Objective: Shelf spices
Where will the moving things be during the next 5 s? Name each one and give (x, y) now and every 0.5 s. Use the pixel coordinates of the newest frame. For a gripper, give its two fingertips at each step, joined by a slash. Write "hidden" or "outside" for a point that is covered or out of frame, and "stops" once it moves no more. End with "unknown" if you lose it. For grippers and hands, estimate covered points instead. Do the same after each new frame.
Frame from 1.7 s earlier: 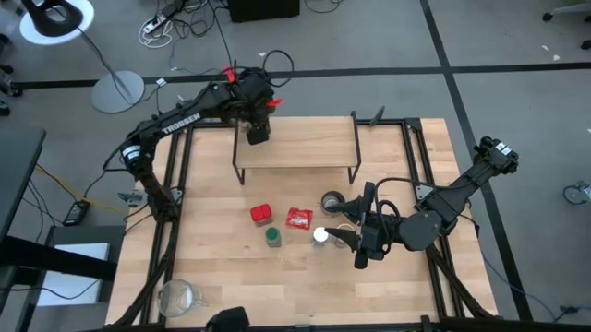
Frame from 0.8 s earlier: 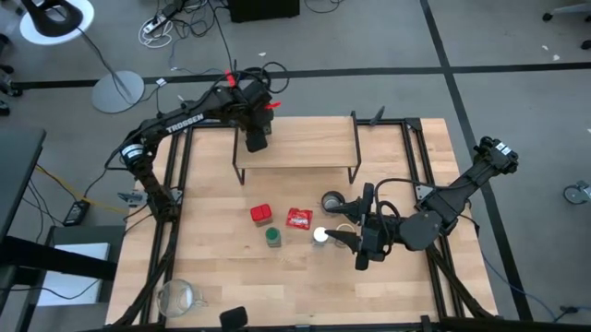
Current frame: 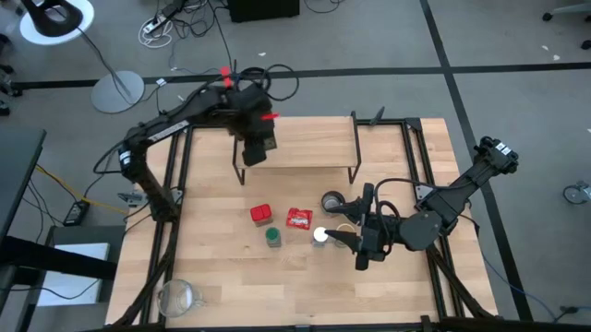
black-lidded spice tin: (268, 143) (250, 173) (239, 191) hidden (240, 219) stops
robot's left gripper: (262, 139)/(263, 146) (236, 160)/(238, 168) (236, 203)/(238, 210) (237, 216)/(239, 223) (235, 217)/(237, 223) (237, 217)/(239, 224) (237, 208)/(241, 221) (237, 174)/(244, 187) (229, 130)/(242, 146) (234, 112)/(251, 124) (243, 117)/(259, 129)

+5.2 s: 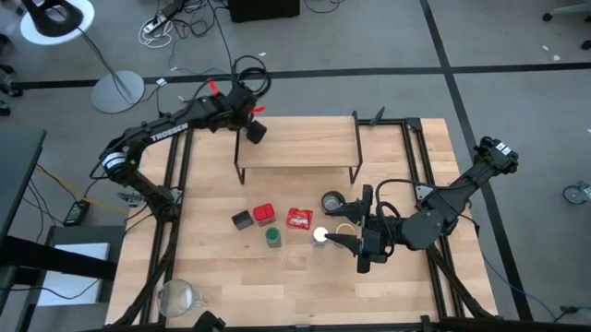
robot's left gripper: (243, 118)/(257, 129) (245, 124)/(253, 130) (247, 112)/(254, 120) (228, 140)/(235, 150) (215, 188)/(222, 197) (220, 208)/(227, 216) (227, 212)/(234, 219) (227, 213)/(236, 223) (227, 212)/(237, 222) (230, 208)/(240, 216) (245, 192)/(252, 202)

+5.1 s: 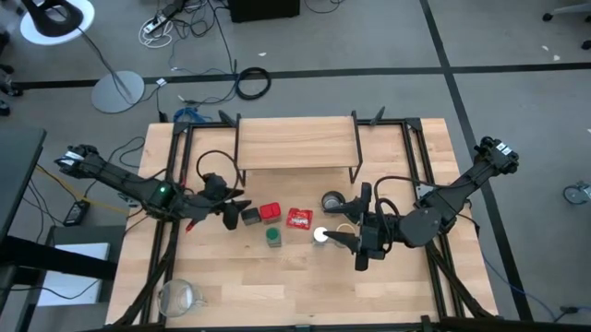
robot's left gripper: (245, 192)/(252, 202) (256, 191)/(261, 202) (249, 188)/(246, 206) (246, 162)/(250, 181) (228, 180)/(232, 194) (228, 202)/(231, 216) (228, 210)/(229, 224) stops

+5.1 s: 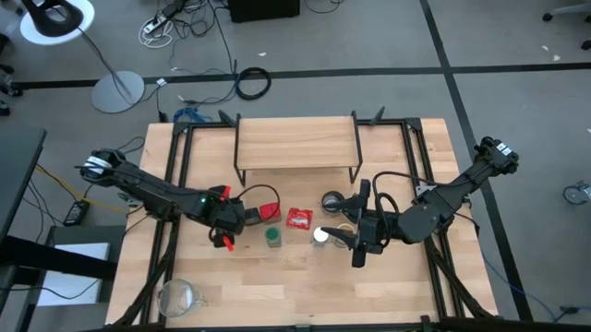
robot's left gripper: (230, 211)/(232, 225) (231, 214)/(232, 227) (232, 217)/(233, 227) (227, 207)/(229, 217) (235, 149)/(240, 159) (238, 126)/(245, 133) (249, 122)/(255, 130) (244, 118)/(250, 125) stops

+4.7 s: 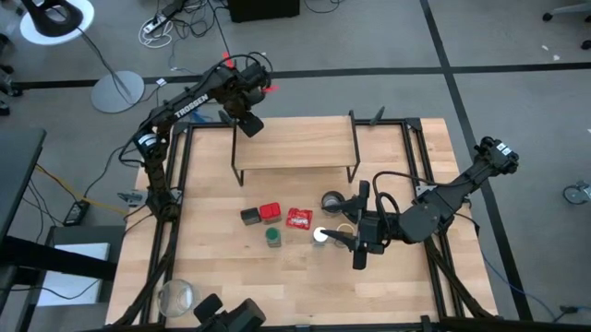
robot's left gripper: (240, 119)/(246, 125) (243, 116)/(250, 125) (242, 117)/(251, 128) (240, 108)/(249, 120) (239, 129)/(245, 144) (241, 187)/(245, 202) (246, 195)/(250, 212) (248, 199)/(254, 214) (249, 199)/(254, 215) stops

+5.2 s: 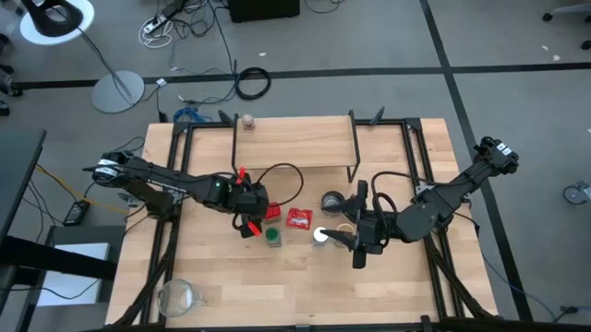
robot's left gripper: (256, 198)/(260, 215) (244, 197)/(249, 213) (246, 201)/(251, 217) (247, 201)/(252, 217) (243, 201)/(249, 221) (249, 206)/(253, 222) (248, 214)/(250, 221) (247, 181)/(248, 189) (257, 127)/(260, 135) (259, 123)/(260, 130) (262, 112)/(264, 119)

